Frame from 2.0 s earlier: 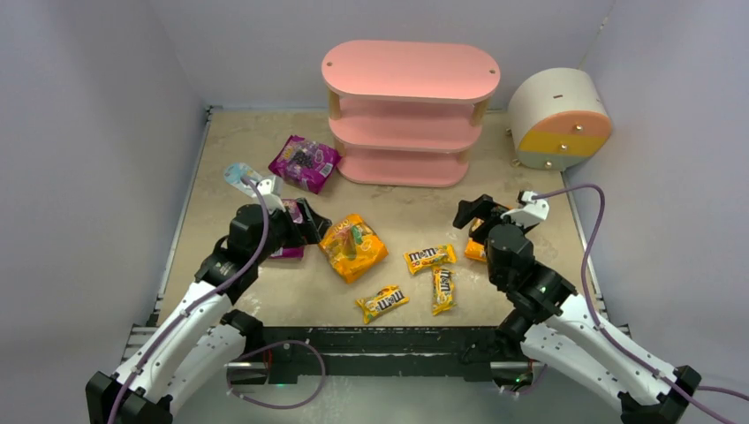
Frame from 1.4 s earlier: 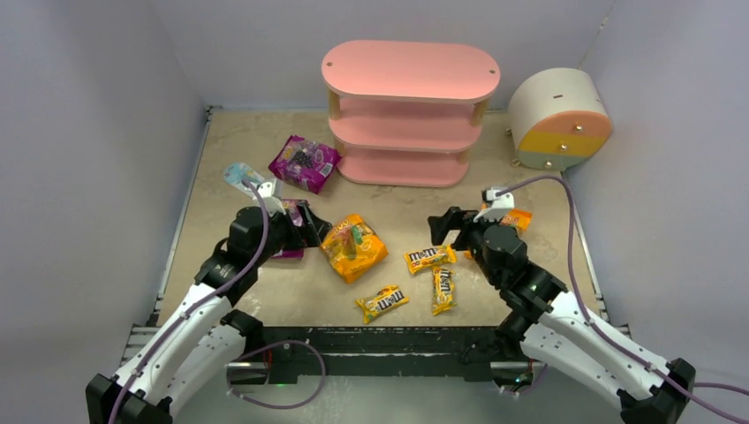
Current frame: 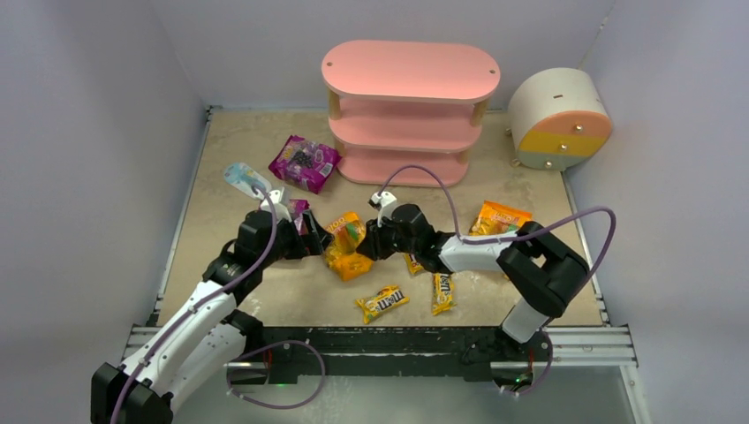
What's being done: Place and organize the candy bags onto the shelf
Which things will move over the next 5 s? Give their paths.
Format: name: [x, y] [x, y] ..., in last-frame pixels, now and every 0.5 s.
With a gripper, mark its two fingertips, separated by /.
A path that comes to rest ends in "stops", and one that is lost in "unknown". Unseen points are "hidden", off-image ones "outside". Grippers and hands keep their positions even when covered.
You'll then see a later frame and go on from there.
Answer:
orange candy bag: [349, 246] [374, 227] [396, 201] [419, 199] [439, 194] [439, 177] [435, 168] [433, 167] [433, 167] [434, 166] [437, 162]
robot's right gripper: [359, 247]/[364, 244] [383, 234]/[386, 233] [410, 205]/[413, 203] [423, 211]/[426, 209] [446, 205]/[449, 204] [445, 171]/[448, 171] [441, 167]/[447, 167] [450, 163]/[467, 164] [447, 195]/[454, 196] [425, 196]/[429, 196] [424, 174]/[426, 175]

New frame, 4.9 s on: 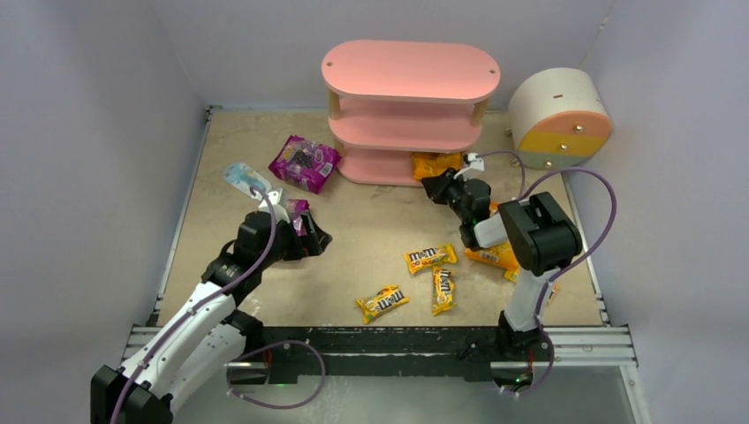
orange candy bag: [497, 235] [497, 235] [497, 235] [496, 235] [477, 226] [436, 231] [416, 239] [410, 243] [390, 221] [364, 189] [363, 193]
robot's left gripper: [301, 241]/[330, 237] [300, 240]/[329, 237] [309, 236]/[337, 234] [311, 234]/[339, 233] [326, 234]/[350, 235] [366, 227]/[377, 234] [390, 234]/[395, 254] [398, 243]/[399, 248] [392, 239]/[393, 240] [360, 192]/[360, 191] [356, 195]/[357, 193]
robot's right gripper: [424, 177]/[426, 178] [427, 179]/[438, 180] [483, 201]/[512, 218] [502, 224]/[527, 245] [496, 219]/[498, 220] [445, 219]/[446, 219] [424, 225]/[424, 225] [413, 221]/[413, 221] [418, 183]/[439, 165] [425, 207]/[443, 171] [396, 223]/[404, 184]

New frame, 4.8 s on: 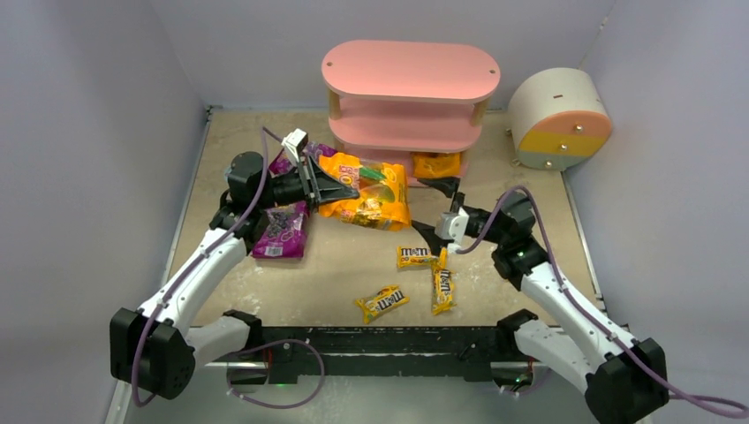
orange candy bag: [364, 192] [362, 195] [362, 199] [371, 207] [385, 208] [388, 189] [378, 185] [380, 208] [383, 226] [393, 224] [403, 206]
robot's left gripper: [357, 194]/[357, 192] [354, 197]/[355, 195] [354, 199]/[355, 197] [343, 193]/[357, 177] [289, 179]/[314, 171] [354, 210]/[365, 209] [368, 198]/[369, 198] [369, 211]/[370, 215] [372, 230]/[373, 235] [370, 217]/[375, 244] [354, 211]/[368, 224]
robot's right gripper: [407, 219]/[416, 181] [380, 221]/[387, 184] [377, 214]/[380, 197] [386, 217]/[387, 214] [395, 211]/[396, 210] [398, 199]/[398, 199] [385, 199]/[385, 199] [399, 232]/[415, 217] [378, 233]/[396, 215] [386, 223]/[389, 220] [411, 197]/[414, 196]

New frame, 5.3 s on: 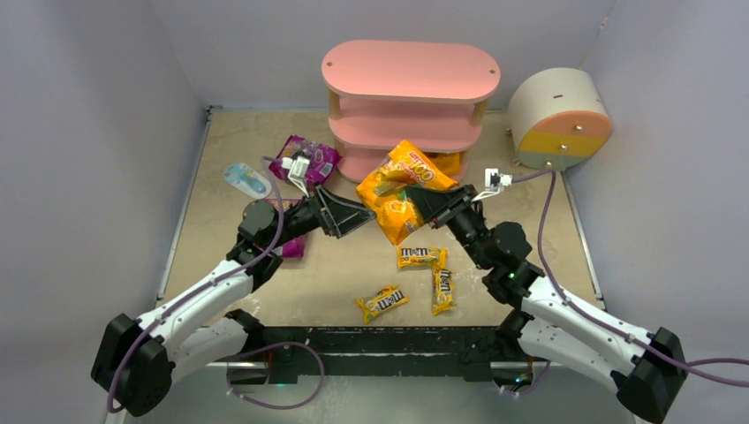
orange candy bag: [404, 191] [390, 186] [385, 205] [374, 200] [365, 189] [370, 170] [372, 163] [373, 160] [371, 163] [373, 162] [378, 159]
robot's left gripper: [368, 206]/[375, 212] [376, 198]/[378, 198] [376, 211]/[377, 210] [354, 221]/[357, 219] [363, 193]/[365, 191] [369, 173]/[371, 170] [373, 162]/[375, 160] [371, 161]/[379, 151] [361, 171]/[372, 158] [364, 167]/[370, 161] [362, 165]/[372, 156]
robot's right gripper: [408, 185]/[410, 185] [392, 180]/[394, 180] [419, 185]/[434, 194] [453, 196]/[473, 209] [462, 200]/[486, 211] [474, 202]/[499, 214] [477, 206]/[502, 219] [484, 210]/[507, 224] stops

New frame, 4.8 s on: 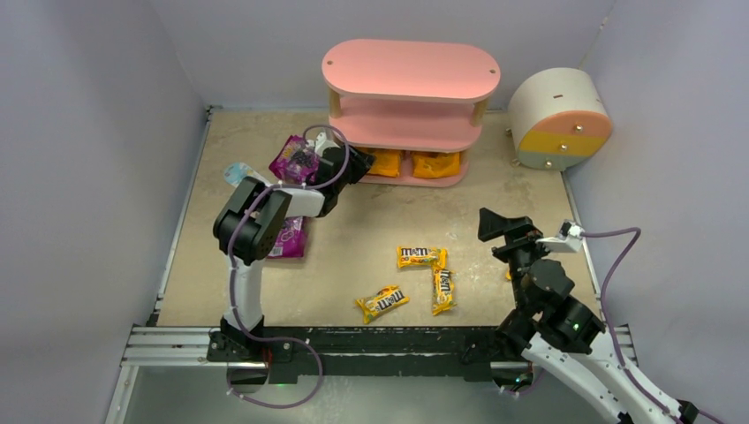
purple candy bag: [281, 228] [281, 228] [281, 228] [281, 228] [281, 228] [281, 228] [282, 228] [289, 227] [299, 226] [310, 227] [321, 228]
robot's left gripper: [366, 163]/[373, 157] [358, 169]/[372, 155] [355, 183]/[372, 165] [339, 187]/[360, 172] [334, 176]/[357, 166] [264, 209]/[293, 189] [249, 237]/[270, 214] [267, 227]/[279, 217] [280, 227]/[293, 218] [308, 225]/[310, 224] [311, 218]/[313, 215]
robot's right gripper: [482, 208]/[505, 224] [480, 208]/[503, 223] [478, 208]/[501, 223] [476, 209]/[498, 223] [475, 210]/[498, 223] [467, 214]/[496, 223] [444, 216]/[476, 218] [434, 216]/[465, 216] [426, 218]/[457, 214] [413, 222]/[443, 211] [347, 268]/[365, 233]

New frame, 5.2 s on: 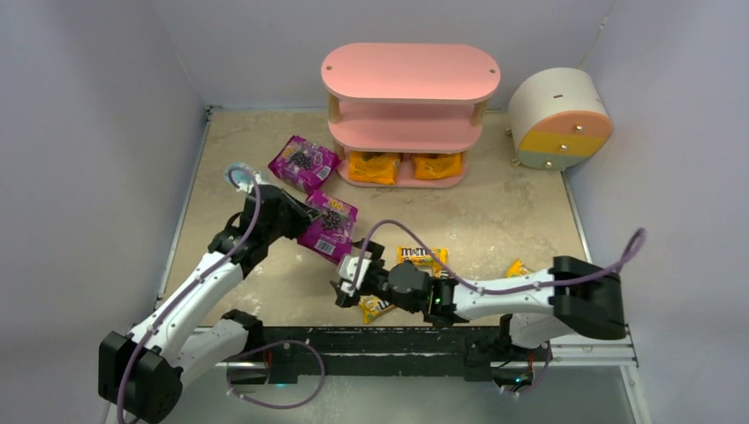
purple candy bag: [328, 226] [345, 225] [352, 229] [353, 229] [363, 229] [386, 214] [412, 181] [421, 147] [434, 139] [438, 131] [449, 128]
robot's left gripper: [317, 215]/[320, 212] [338, 218]/[341, 215] [344, 223]/[346, 220] [339, 221]/[341, 217] [329, 223]/[349, 202] [290, 204]/[318, 184] [275, 219]/[309, 203] [264, 222]/[297, 205] stops
robot's right gripper: [331, 278]/[346, 242] [328, 269]/[344, 236] [341, 253]/[362, 225] [350, 248]/[365, 231] [363, 244]/[363, 243] [399, 218]/[400, 217] [412, 182]/[413, 183] [426, 152]/[427, 153] [436, 139]/[437, 140] [440, 128]/[440, 129] [454, 130]/[454, 131]

